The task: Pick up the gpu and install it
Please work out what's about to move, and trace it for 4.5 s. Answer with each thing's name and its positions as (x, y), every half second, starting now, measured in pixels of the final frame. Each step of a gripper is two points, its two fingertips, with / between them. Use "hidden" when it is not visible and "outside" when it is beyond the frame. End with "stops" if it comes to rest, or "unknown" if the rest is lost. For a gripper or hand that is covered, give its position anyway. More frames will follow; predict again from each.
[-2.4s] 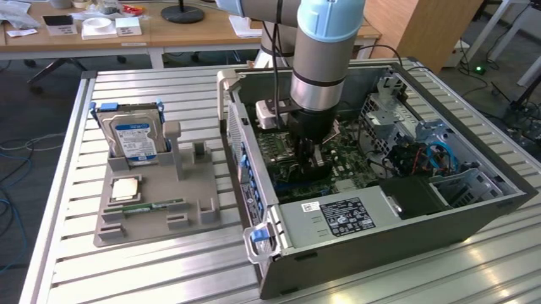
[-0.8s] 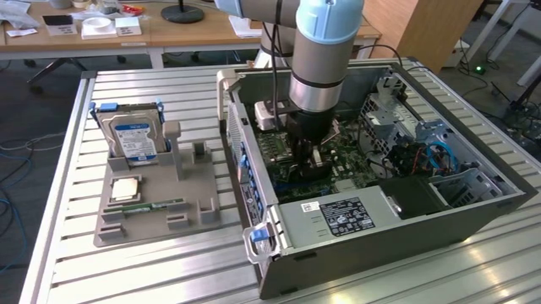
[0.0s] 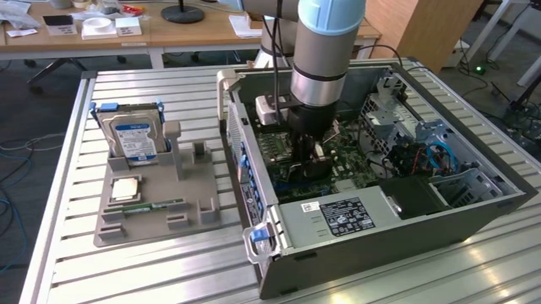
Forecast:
gripper: (295, 165)/(303, 183) (297, 158)/(306, 176) (298, 156)/(306, 175) (299, 153)/(307, 171) (300, 149)/(308, 167) (302, 142)/(311, 160) (304, 136)/(313, 155) (305, 131)/(315, 150) stops

